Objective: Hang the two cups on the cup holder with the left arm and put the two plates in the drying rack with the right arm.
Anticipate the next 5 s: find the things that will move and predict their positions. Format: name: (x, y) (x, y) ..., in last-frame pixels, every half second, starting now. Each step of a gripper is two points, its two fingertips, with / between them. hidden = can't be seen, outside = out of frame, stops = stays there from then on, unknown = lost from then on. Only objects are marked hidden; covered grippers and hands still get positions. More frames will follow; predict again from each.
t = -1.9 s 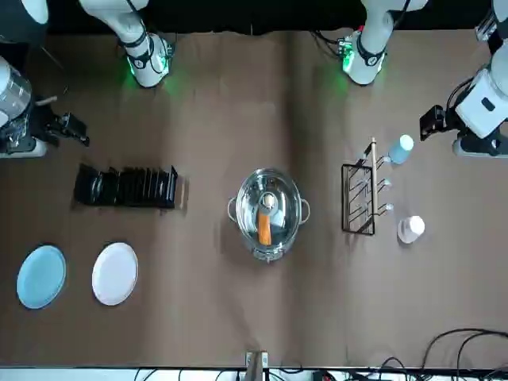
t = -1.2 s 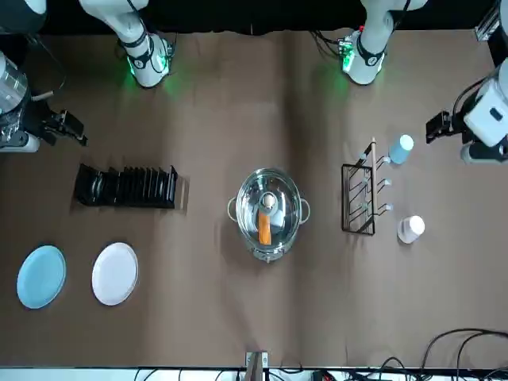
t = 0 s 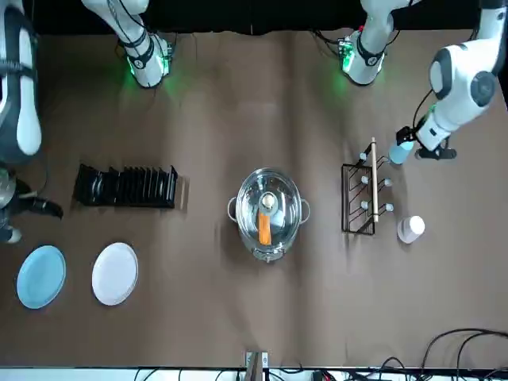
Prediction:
light blue cup: (401, 149) (400, 150) (400, 151) (399, 152) (408, 158) (421, 164) (413, 173) (400, 183) (393, 187) (391, 187) (386, 187)
light blue plate: (41, 276) (41, 276) (41, 276) (41, 276) (41, 276) (45, 274) (55, 266) (59, 236) (65, 196) (73, 181) (77, 176)
left gripper: (62, 217)/(61, 210) (53, 233)/(54, 227) (44, 249)/(47, 244) (40, 257)/(43, 252) (41, 258)/(43, 253) (38, 258)/(40, 254) (39, 254)/(42, 250) (39, 235)/(40, 231) (40, 209)/(40, 204) (57, 190)/(57, 184) (67, 181)/(66, 175)
right gripper: (399, 146)/(397, 136) (397, 149)/(395, 139) (396, 151)/(393, 141) (395, 152)/(393, 143) (404, 158)/(403, 150) (415, 166)/(414, 158) (408, 180)/(406, 174) (397, 192)/(395, 186) (391, 197)/(388, 190) stops

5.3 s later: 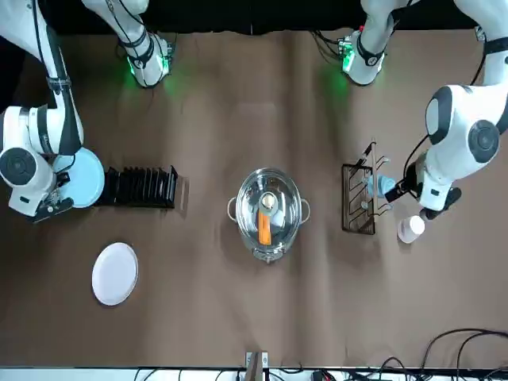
pale pink cup: (410, 229) (410, 229) (410, 229) (412, 232) (414, 234) (417, 237) (413, 223) (397, 214) (394, 212) (391, 212) (389, 213)
light blue plate: (78, 178) (85, 180) (91, 183) stops
pale pink plate: (115, 274) (115, 274) (115, 274) (115, 274) (115, 274) (115, 274) (115, 274) (115, 274) (115, 274) (115, 273) (108, 244)
left gripper: (69, 180)/(68, 175) (78, 182)/(77, 178) (86, 184)/(85, 179) (88, 194)/(87, 189) (91, 205)/(90, 199) (94, 217)/(93, 210) (99, 250)/(105, 243) (102, 259)/(109, 250) (103, 263)/(110, 254) (100, 262)/(107, 253) (93, 238)/(97, 231)
right gripper: (389, 202)/(386, 194) (396, 213)/(394, 205) (401, 223)/(400, 215) (402, 228)/(401, 220) (405, 232)/(404, 224) (408, 236)/(406, 228) (406, 226)/(403, 220) (392, 219)/(388, 213) (387, 219)/(383, 212) (386, 219)/(382, 212) (394, 211)/(391, 203)

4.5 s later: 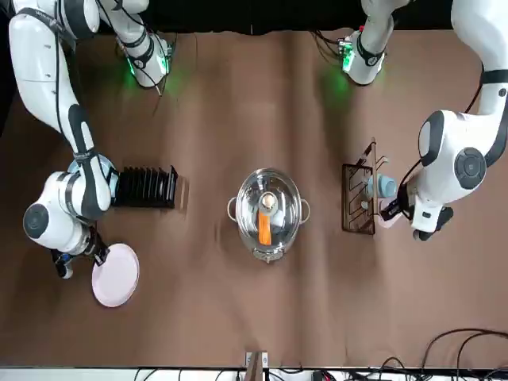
pale pink plate: (115, 275) (108, 246) (101, 216) (94, 191) (88, 183) (92, 176) (98, 179) (104, 180) stops
left gripper: (101, 264)/(107, 255) (93, 239)/(98, 232) (86, 215)/(88, 209) (79, 194)/(79, 189) (79, 184)/(78, 179) (90, 177)/(89, 172) (99, 182)/(98, 178) (108, 185)/(107, 180) (112, 186)/(111, 181) (111, 186)/(111, 178) (108, 181)/(108, 172)
right gripper: (385, 220)/(381, 213) (393, 212)/(390, 203) (402, 204)/(399, 194) (408, 195)/(405, 183) (405, 179)/(403, 163) (410, 159)/(408, 142) stops

